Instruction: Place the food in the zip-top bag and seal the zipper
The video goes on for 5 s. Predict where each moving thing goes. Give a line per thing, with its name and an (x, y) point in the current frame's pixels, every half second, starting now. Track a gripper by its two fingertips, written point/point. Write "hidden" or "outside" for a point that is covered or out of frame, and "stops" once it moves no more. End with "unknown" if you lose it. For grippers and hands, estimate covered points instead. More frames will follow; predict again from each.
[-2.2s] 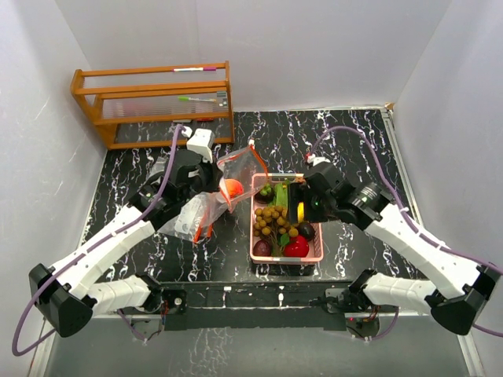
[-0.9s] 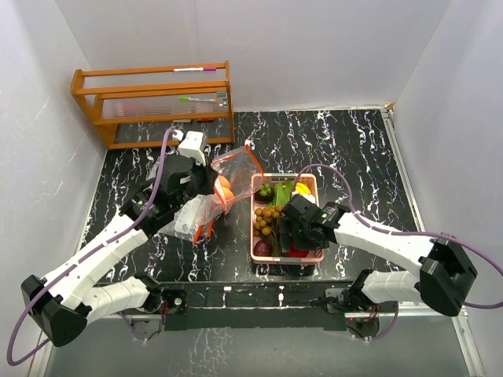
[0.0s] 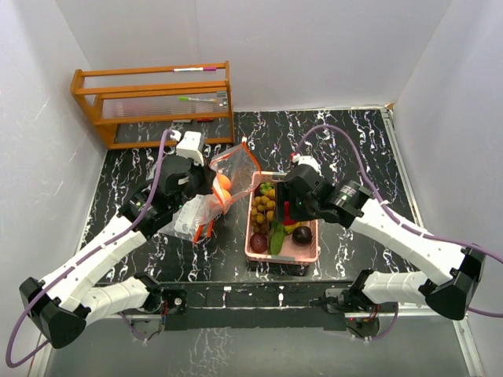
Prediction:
clear zip-top bag with orange zipper: (228, 181) (231, 179) (232, 184) (231, 185) (231, 183) (232, 185) (235, 190) (232, 189) (231, 189) (235, 194) (237, 197)
red apple: (290, 213) (274, 179) (299, 225) (302, 209) (270, 177) (264, 166) (257, 164) (250, 171) (247, 183) (240, 194) (237, 201)
orange peach: (221, 184) (229, 188) (230, 189) (229, 189) (232, 188) (232, 194) (234, 196) (233, 192) (231, 189) (233, 189) (235, 193)
orange peach: (222, 197) (227, 202) (222, 206) (218, 210) (222, 207) (226, 214) (227, 216) (221, 210) (217, 209) (220, 213) (220, 215)
bunch of brown longans: (265, 210) (259, 193) (265, 213) (266, 217) stops
robot's left gripper: (214, 172)/(215, 172) (220, 177)/(221, 177) (220, 177)/(221, 177) (220, 177)/(221, 177) (222, 178)/(223, 178) (226, 181)/(227, 181) (228, 180)/(229, 181) (228, 175)/(229, 175) (226, 173)/(227, 173) (226, 173)/(227, 174) (235, 182)/(236, 183)
robot's right gripper: (277, 215)/(301, 213) (261, 181)/(286, 177) (290, 228)/(314, 224) (299, 217)/(324, 214) (257, 172)/(281, 168) (242, 164)/(266, 160) (238, 165)/(260, 159) (231, 175)/(251, 171) (237, 181)/(264, 177) (234, 176)/(262, 171) (250, 165)/(280, 161)

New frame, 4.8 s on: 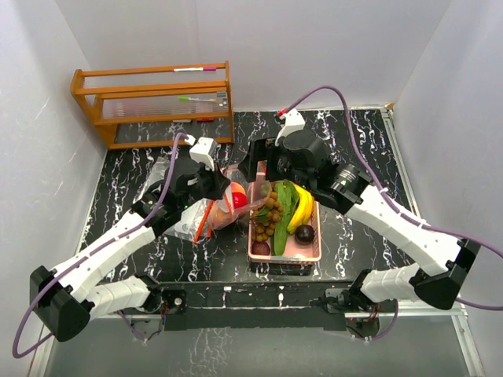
clear zip-top bag with orange zipper: (237, 197) (239, 197) (240, 196) (240, 204) (238, 206) (239, 204) (239, 204) (238, 198) (240, 184) (246, 177) (249, 184)
red apple: (237, 201) (239, 202) (240, 203) (240, 208) (238, 209) (238, 209) (237, 208) (237, 203) (245, 191) (247, 188) (249, 196)
orange peach: (234, 192) (236, 193) (237, 193) (234, 203) (232, 204) (229, 203) (229, 202) (230, 195) (234, 178) (227, 180) (227, 187)
orange peach: (220, 215) (220, 214) (219, 214) (218, 221) (218, 221) (218, 221) (217, 221) (221, 217) (236, 202) (243, 200) (241, 203)
robot's left gripper: (229, 180)/(230, 180) (241, 186)/(242, 186) (236, 182)/(237, 182) (238, 191)/(245, 194) (217, 170)/(242, 183) (218, 166)/(243, 177) (214, 166)/(239, 178) (206, 155)/(234, 169) (209, 158)/(232, 186) (206, 149)/(229, 180) (214, 140)/(236, 174)
robot's right gripper: (240, 165)/(269, 160) (264, 176)/(296, 171) (263, 184)/(291, 179) (260, 175)/(271, 172) (250, 172)/(277, 166) (259, 156)/(290, 156) (262, 165)/(278, 166) (254, 167)/(256, 166) (241, 149)/(242, 147) (248, 146)/(248, 144) (247, 159)/(247, 157)

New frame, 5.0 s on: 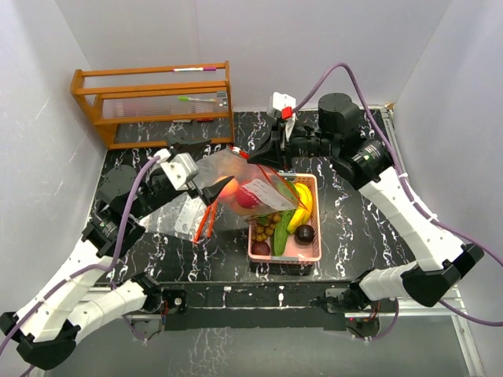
red apple: (248, 196) (254, 198) (259, 200) (255, 193) (256, 200) stops
robot's left gripper: (212, 141)/(235, 175) (229, 139)/(247, 171) (245, 149)/(248, 155) (243, 144)/(244, 145) (244, 156)/(245, 157) stops
robot's right gripper: (247, 159)/(247, 157) (251, 163)/(251, 161) (252, 164)/(252, 162) (256, 159)/(261, 144) (255, 151)/(268, 124) (247, 161)/(253, 137) (240, 162)/(243, 148) (239, 162)/(242, 153) (239, 160)/(243, 151) (239, 156)/(247, 141) (240, 153)/(247, 140)

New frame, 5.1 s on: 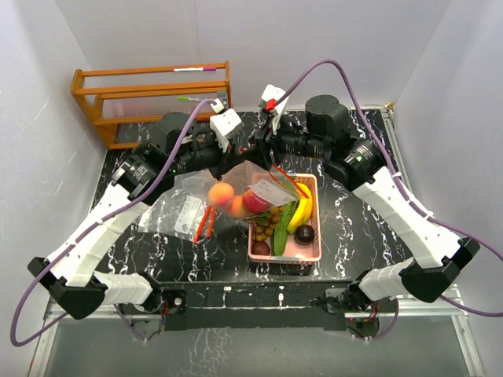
orange peach: (221, 195) (219, 193) (213, 190) (219, 201) (221, 199) (219, 199) (219, 199) (219, 199) (220, 199) (218, 200) (215, 203)
robot's right gripper: (240, 154)/(248, 140) (244, 148)/(245, 145) (244, 147)/(246, 145) (243, 154)/(245, 151) (244, 157)/(245, 155) (247, 160)/(256, 142) (241, 161)/(252, 138) (237, 158)/(244, 140) (238, 158)/(242, 149) (241, 156)/(242, 152) (244, 159)/(246, 156)

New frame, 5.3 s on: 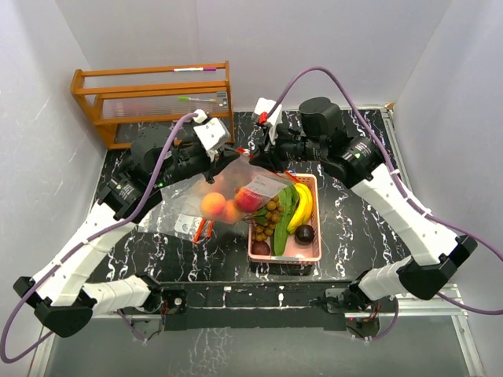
clear zip-top bag with orange zipper: (235, 188) (235, 187) (234, 186) (234, 187) (233, 190) (233, 190) (233, 190) (232, 189) (229, 188) (225, 188) (220, 184)
red apple: (248, 199) (249, 197) (250, 195) (249, 197) (248, 199) (248, 199) (249, 198) (247, 198) (244, 199) (239, 198) (235, 196)
orange peach: (213, 205) (214, 203) (214, 202) (214, 204) (213, 207) (214, 207) (214, 207) (212, 207) (208, 206) (204, 207) (199, 204)
orange peach: (229, 211) (231, 210) (232, 208) (232, 209) (231, 212) (231, 212) (232, 211) (230, 212) (226, 212) (221, 212) (218, 210)
robot's left gripper: (240, 153)/(241, 154) (235, 145)/(235, 146) (237, 147)/(237, 148) (237, 155)/(238, 156) (237, 156)/(238, 157) (237, 156)/(238, 157) (237, 156)/(238, 157) (237, 155)/(238, 156) (233, 150)/(233, 151) (230, 148)/(230, 149) (221, 142)/(222, 143)
robot's right gripper: (249, 161)/(251, 157) (246, 170)/(255, 149) (244, 156)/(250, 135) (243, 157)/(248, 138) (240, 161)/(243, 142) (239, 156)/(241, 145) (239, 155)/(241, 146) (240, 152)/(241, 149) (243, 155)/(243, 152) (249, 159)/(250, 156) (259, 167)/(260, 164)

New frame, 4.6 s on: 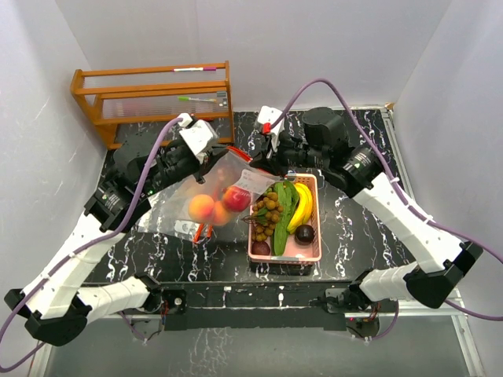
clear zip-top bag with orange zipper: (222, 188) (219, 183) (218, 182) (220, 184) (222, 186) (230, 175) (238, 163) (251, 151) (257, 153) (263, 156) (263, 156)
red apple: (237, 198) (234, 195) (233, 195) (236, 196) (238, 197) (241, 184) (243, 170) (259, 152) (264, 155) (267, 159) (267, 159)
orange peach: (201, 207) (198, 203) (197, 202) (200, 205) (203, 207) (212, 197) (222, 186) (239, 171) (241, 170) stops
orange peach: (219, 213) (217, 209) (216, 209) (218, 211) (221, 213) (226, 201) (232, 189) (250, 168) (248, 168) stops
robot's left gripper: (227, 147)/(228, 148) (220, 141)/(221, 142) (219, 140)/(220, 141) (218, 138)/(219, 139) (224, 145)/(225, 146) (236, 136)/(237, 137) (245, 124)/(246, 124) (249, 114)/(250, 115) (223, 124)/(250, 138) (192, 147)/(219, 154) (187, 206)/(208, 207)
robot's right gripper: (251, 162)/(252, 159) (262, 167)/(264, 165) (274, 169)/(275, 167) (271, 180)/(288, 158) (267, 158)/(289, 133) (272, 165)/(295, 143) (276, 168)/(300, 147) (276, 169)/(300, 148) (275, 172)/(300, 153) (276, 177)/(301, 160) (277, 176)/(303, 159)

